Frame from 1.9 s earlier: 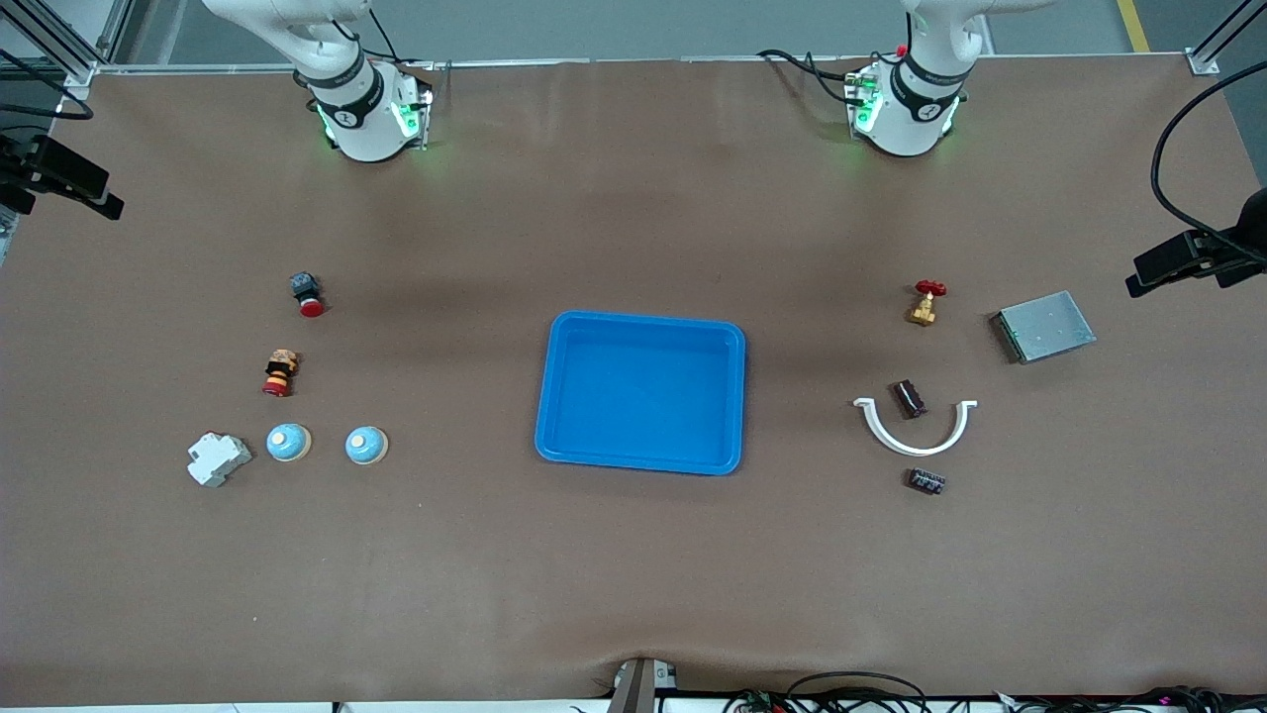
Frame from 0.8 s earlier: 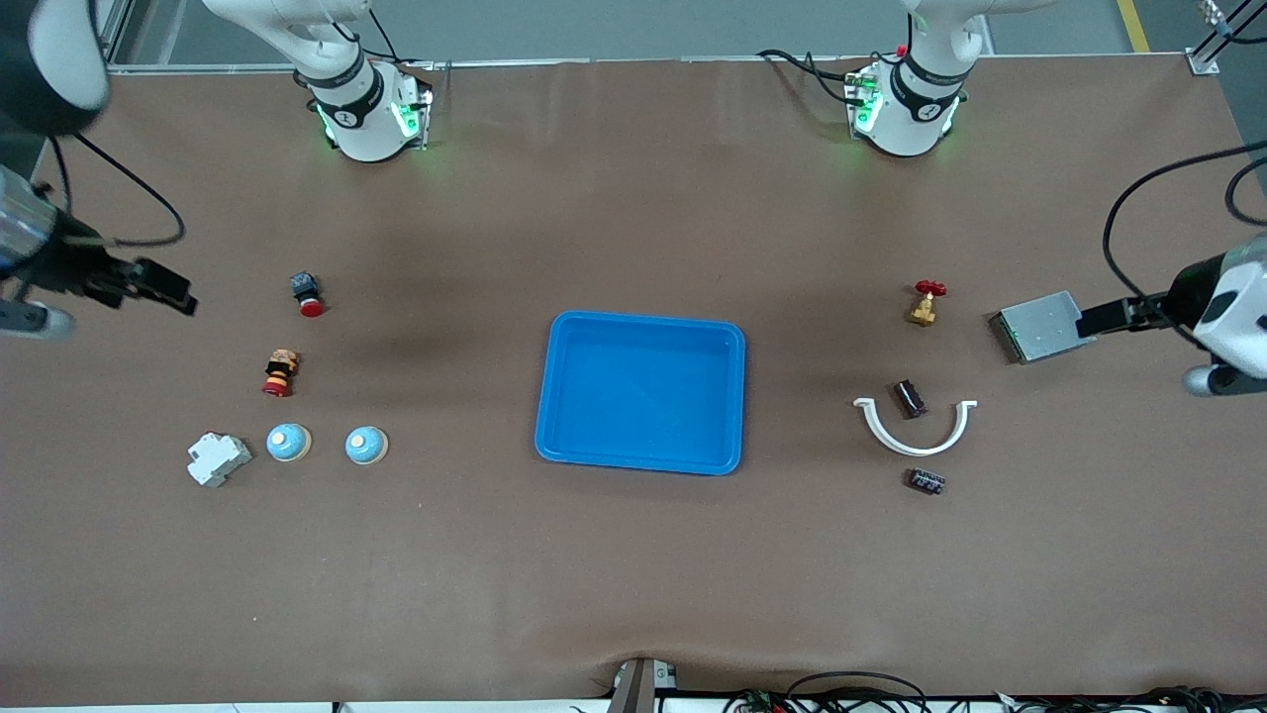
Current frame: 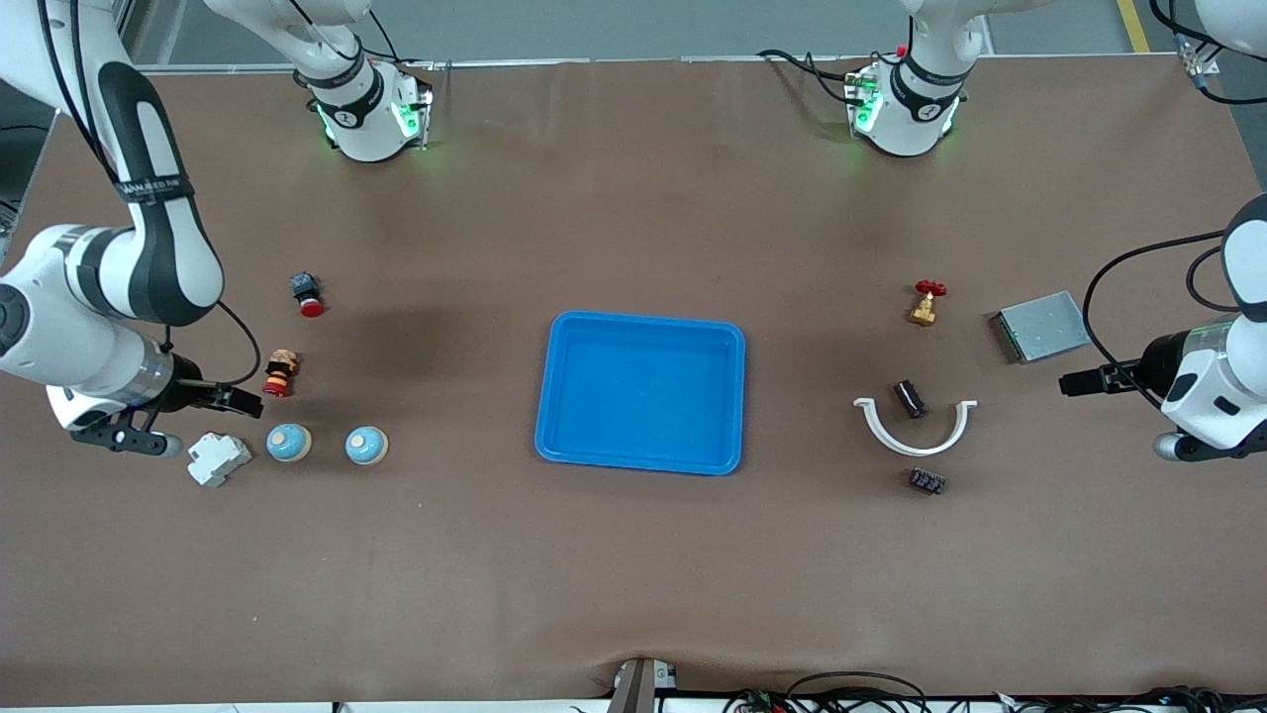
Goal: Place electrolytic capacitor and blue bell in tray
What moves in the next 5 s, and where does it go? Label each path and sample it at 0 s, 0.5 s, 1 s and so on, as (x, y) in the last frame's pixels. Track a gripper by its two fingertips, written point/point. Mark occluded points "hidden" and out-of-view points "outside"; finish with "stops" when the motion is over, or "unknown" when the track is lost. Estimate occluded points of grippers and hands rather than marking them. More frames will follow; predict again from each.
light blue bell: (289, 442) (289, 442) (289, 442) (289, 442) (290, 441) (302, 435) (327, 407) (407, 372) (508, 366) (558, 367) (579, 363)
robot's left gripper: (1064, 388)/(1129, 377) (1064, 408)/(1126, 394) (1056, 421)/(1114, 399) (1063, 429)/(1121, 406) (1037, 483)/(1073, 438) (954, 516)/(975, 466) (925, 520)/(942, 471) (918, 519)/(935, 470) (916, 511)/(927, 478) (920, 509)/(926, 492) (935, 510)/(941, 492)
robot's right gripper: (202, 402)/(256, 412) (222, 431)/(273, 441) (251, 438)/(299, 447) (257, 439)/(305, 447) (264, 444)/(308, 451) (271, 445)/(304, 451) (302, 411)/(336, 418) (384, 367)/(417, 383) (494, 359)/(522, 380) (544, 359)/(569, 381) (558, 351)/(582, 374)

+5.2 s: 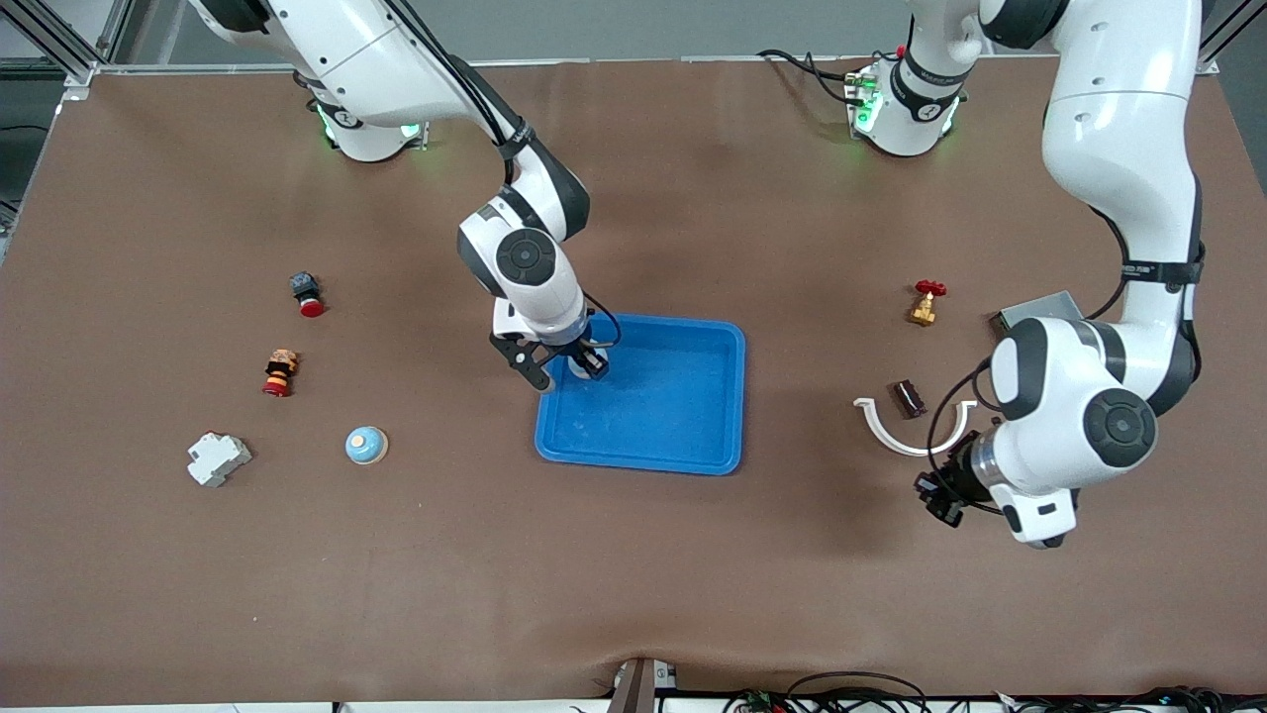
black electrolytic capacitor: (930, 485) (834, 462) (768, 440) (731, 420) hidden hidden hidden hidden (713, 372) stops
robot's left gripper: (925, 499)/(932, 481) (825, 473)/(833, 455) (760, 448)/(769, 430) (720, 422)/(729, 406) (706, 409)/(715, 392) (704, 396)/(712, 380) (702, 391)/(710, 375) (698, 400)/(716, 363) (745, 394)/(782, 350) (867, 424)/(920, 389) (1000, 413)/(1062, 389)
robot's right gripper: (570, 349)/(594, 372) (586, 344)/(609, 366) (590, 349)/(613, 371) (579, 358)/(606, 384) (534, 356)/(576, 389) (373, 391)/(424, 411) (311, 414)/(360, 428) (331, 434)/(377, 447) (336, 447)/(382, 460) (342, 445)/(387, 456) (358, 444)/(390, 454)

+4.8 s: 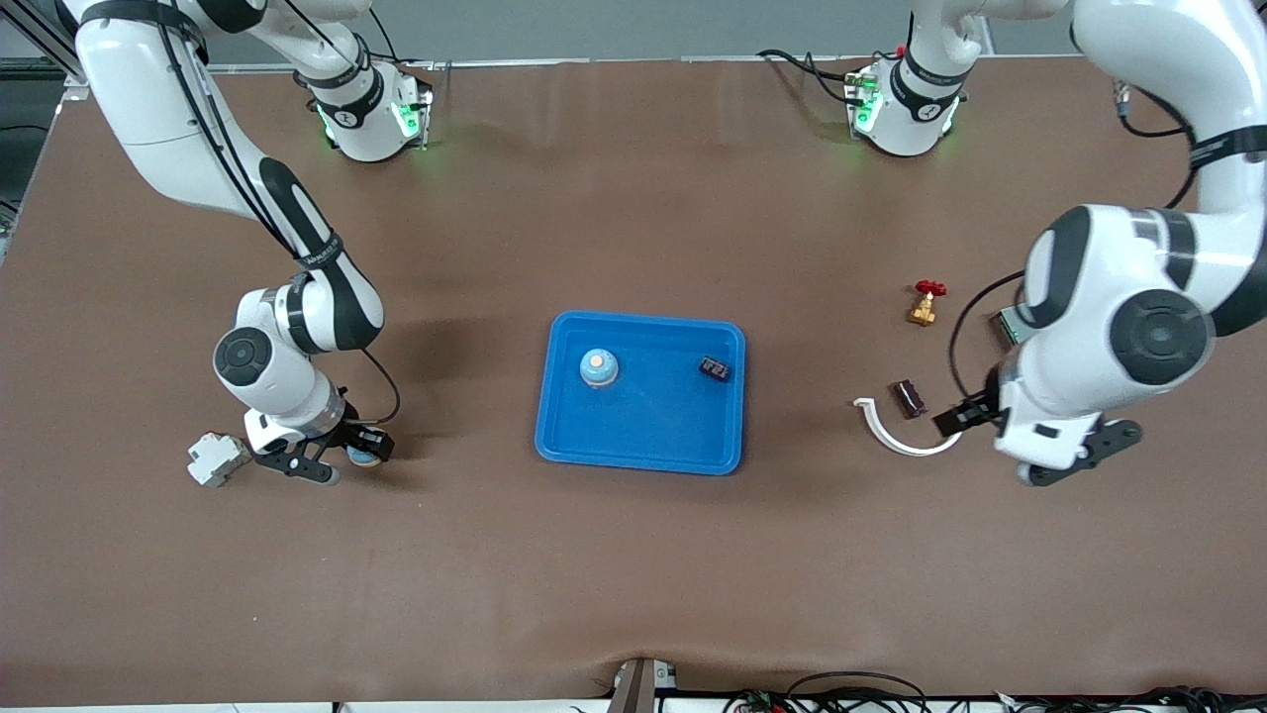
light blue bell: (366, 446) (419, 438) (506, 424) (573, 404) (588, 407) stops
robot's left gripper: (952, 421)/(1011, 392) (1039, 413)/(1101, 399) (979, 417)/(1039, 411) (946, 438)/(1001, 429) (926, 443)/(978, 426) (896, 437)/(944, 414) (897, 420)/(944, 396) (894, 414)/(940, 390) (894, 414)/(938, 390) (887, 413)/(931, 390) (893, 409)/(913, 399)
robot's right gripper: (351, 447)/(383, 456) (406, 435)/(436, 449) (495, 421)/(521, 442) (562, 393)/(587, 416) (581, 396)/(604, 419) (581, 399)/(605, 423) (576, 404)/(599, 428) (573, 405)/(598, 431) (570, 402)/(604, 437) (551, 401)/(588, 438) (476, 417)/(523, 448)

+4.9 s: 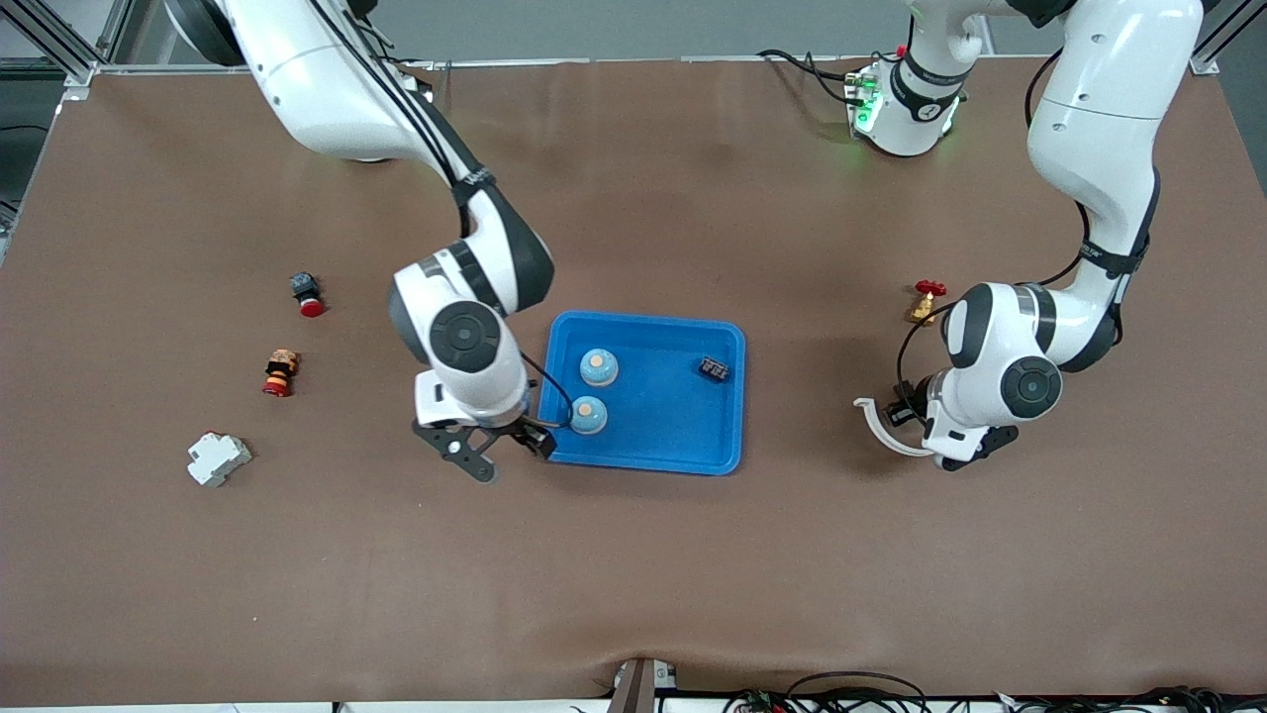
dark brown electrolytic capacitor: (909, 398) (917, 409) (925, 419) (930, 430) (859, 447) (785, 454) (719, 451) (699, 438) (702, 439) stops
robot's left gripper: (892, 410)/(915, 398) (895, 408)/(910, 400) (912, 419)/(928, 411) (922, 444)/(938, 434) (870, 463)/(884, 449) (773, 472)/(786, 458) (714, 466)/(728, 453) (690, 450)/(702, 437) (697, 447)/(709, 435) (698, 447)/(710, 434) (689, 460)/(724, 424)
robot's right gripper: (487, 415)/(534, 448) (306, 403)/(368, 421) (198, 393)/(266, 404) (112, 366)/(184, 377) (108, 321)/(187, 329) (102, 302)/(182, 311) (74, 282)/(155, 292) (56, 266)/(138, 275) (44, 252)/(127, 261) (18, 243)/(105, 253) outside/(85, 253)

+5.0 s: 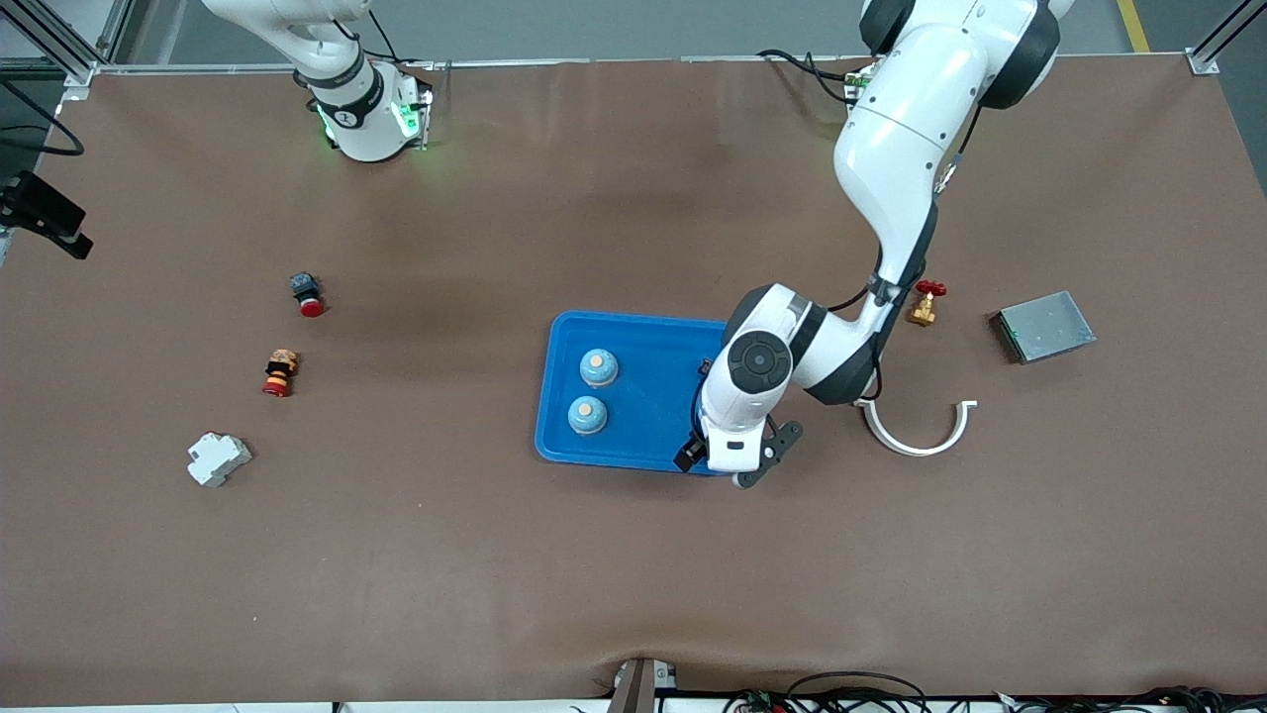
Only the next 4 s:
robot's left gripper: (689, 460)/(725, 424) (738, 467)/(779, 428) (869, 430)/(928, 400) (1005, 397)/(1071, 380) (1032, 361)/(1099, 351) (1070, 336)/(1144, 326) (1107, 318)/(1190, 310) (1078, 323)/(1157, 318) (1077, 320)/(1156, 314)
robot's right gripper: outside/(85, 253) (3, 264)/(93, 274) (27, 268)/(111, 277) (44, 270)/(124, 278) (64, 272)/(143, 278) stops

